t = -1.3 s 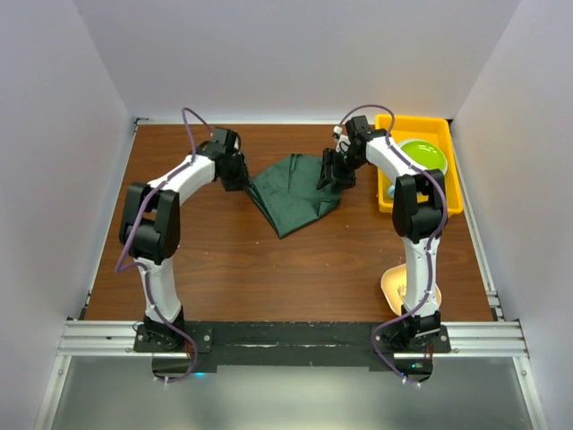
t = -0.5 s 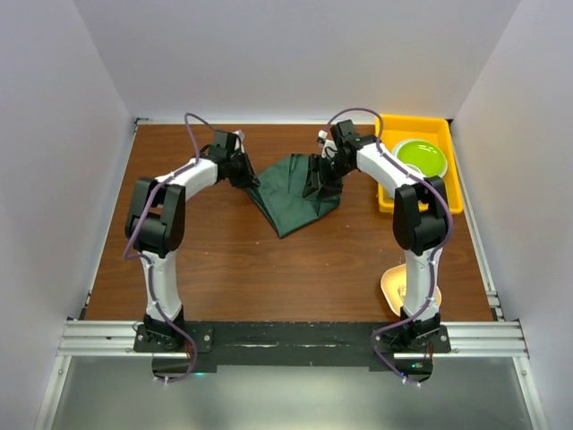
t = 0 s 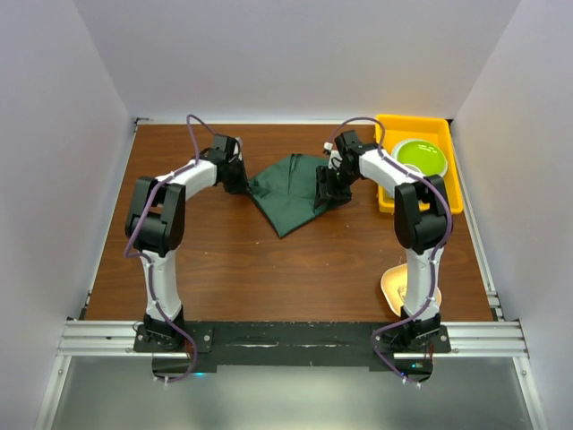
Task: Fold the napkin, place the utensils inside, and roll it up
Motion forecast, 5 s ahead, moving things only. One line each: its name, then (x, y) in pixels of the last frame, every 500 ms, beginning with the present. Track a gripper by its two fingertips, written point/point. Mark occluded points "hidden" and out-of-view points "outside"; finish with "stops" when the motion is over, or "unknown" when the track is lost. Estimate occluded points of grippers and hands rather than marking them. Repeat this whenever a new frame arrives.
robot's left gripper: (249, 192)/(250, 192) (239, 178)/(247, 177) (201, 202)/(211, 198) (196, 212)/(204, 208) (195, 213)/(203, 209) (196, 213)/(204, 209) (211, 219)/(221, 212) (233, 217)/(241, 200) (251, 206)/(257, 191) (255, 203)/(255, 202) (255, 208)/(255, 208)
robot's right gripper: (315, 207)/(328, 208) (306, 197)/(332, 193) (260, 208)/(277, 195) (258, 212)/(273, 197) (257, 215)/(270, 201) (260, 211)/(270, 201) (265, 205)/(269, 201) (266, 203)/(267, 203) (265, 206)/(265, 205) (265, 209)/(266, 207) (258, 223)/(270, 210)

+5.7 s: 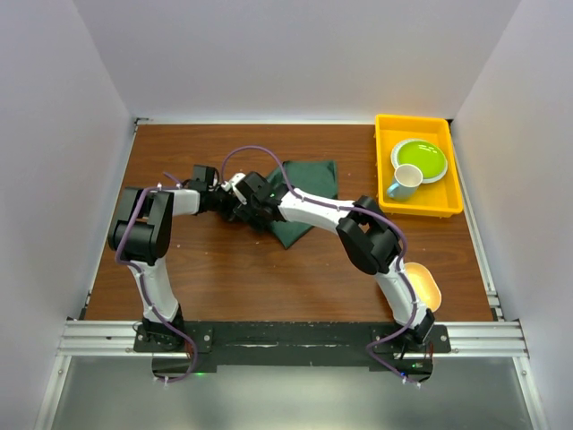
robot's left gripper: (255, 212)/(255, 212) (254, 211)/(254, 211) (253, 208)/(254, 206) (243, 189)/(249, 183) (254, 206)/(258, 203) (253, 208)/(257, 203) (230, 207)/(235, 202) (231, 218)/(236, 213) (229, 219)/(234, 214) stops
robot's right gripper: (258, 224)/(270, 209) (260, 221)/(267, 213) (264, 214)/(264, 214) (268, 217)/(268, 217) (272, 220)/(273, 220) (266, 221)/(271, 221) (262, 236)/(280, 226) (262, 249)/(272, 236) (271, 246)/(277, 236) (272, 246)/(277, 238) (275, 238)/(275, 238)

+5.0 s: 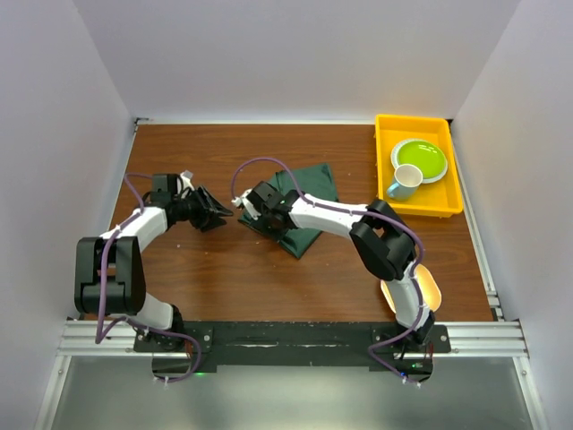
robot's left gripper: (225, 221)/(232, 214) (248, 235)/(259, 218) (258, 237)/(265, 223) (268, 232)/(268, 230) (268, 231)/(268, 231) (268, 233)/(268, 233) (267, 233)/(267, 233) (264, 230)/(264, 230) (253, 219)/(260, 210) (245, 209)/(252, 203) (258, 213)/(263, 210)
robot's right gripper: (275, 238)/(275, 238) (276, 237)/(276, 237) (275, 239)/(275, 239) (275, 238)/(275, 238) (271, 241)/(280, 232) (268, 240)/(276, 229) (269, 241)/(274, 233) (269, 234)/(269, 234) (270, 233)/(270, 233) (274, 228)/(274, 228) (277, 223)/(277, 223)

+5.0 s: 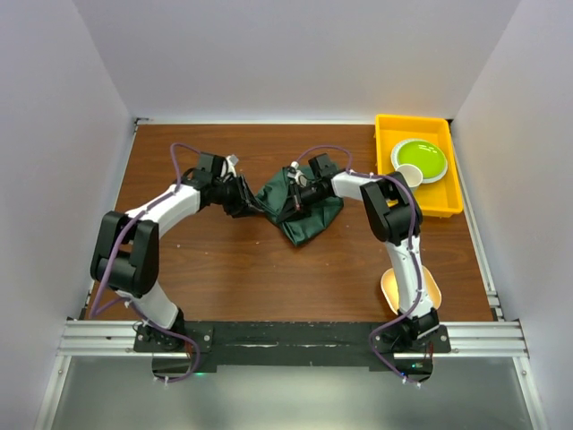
dark green cloth napkin: (301, 204) (301, 200) (302, 199) (302, 199) (297, 204) (292, 210) (290, 213) stops
robot's left gripper: (257, 213)/(262, 210) (268, 208)/(268, 208) (268, 204)/(272, 200) (261, 212)/(272, 198) (262, 217)/(273, 203) (252, 227)/(262, 213) (255, 224)/(258, 220) (256, 229)/(256, 229) stops
robot's right gripper: (277, 223)/(277, 223) (275, 216)/(275, 216) (275, 215)/(275, 215) (276, 215)/(276, 215) (268, 224)/(268, 224) (266, 230)/(266, 230) (263, 233)/(263, 233) (263, 236)/(266, 235) (255, 235)/(267, 221) (259, 249)/(269, 232) (264, 237)/(266, 234)

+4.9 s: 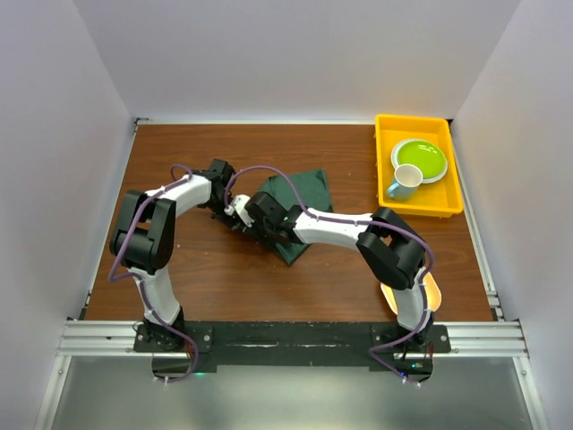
dark green cloth napkin: (287, 215) (288, 213) (289, 211) (292, 208) (295, 205) (297, 203) stops
robot's left gripper: (255, 231)/(255, 231) (252, 231)/(252, 229) (240, 221)/(248, 212) (242, 217)/(249, 210) (254, 215)/(258, 212) (266, 209)/(266, 209) (273, 202)/(273, 202) (275, 204)/(275, 204) (276, 205)/(276, 205) stops
robot's right gripper: (263, 239)/(266, 233) (263, 235)/(263, 235) (266, 224)/(266, 224) (267, 223)/(267, 223) (270, 222)/(270, 222) (275, 217)/(275, 217) (276, 217)/(276, 217) (276, 217)/(276, 217) (275, 212)/(279, 216) (285, 206)/(305, 202) (286, 236)/(302, 223)

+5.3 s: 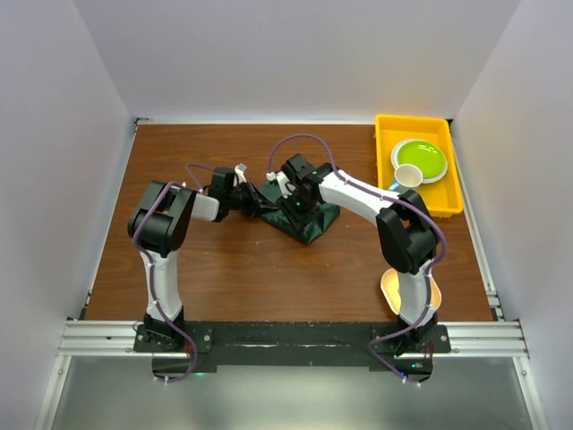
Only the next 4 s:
robot's left gripper: (277, 208)/(277, 208) (278, 209)/(278, 209) (279, 208)/(279, 208) (278, 199)/(281, 197) (285, 201)/(285, 201) (287, 216)/(287, 216) stops
robot's right gripper: (295, 231)/(302, 226) (306, 231)/(307, 231) (308, 233)/(308, 233) (304, 234)/(304, 234) (303, 235)/(303, 235) (302, 236)/(302, 236) (296, 235)/(306, 234) (310, 240)/(318, 238) (311, 233)/(318, 232)

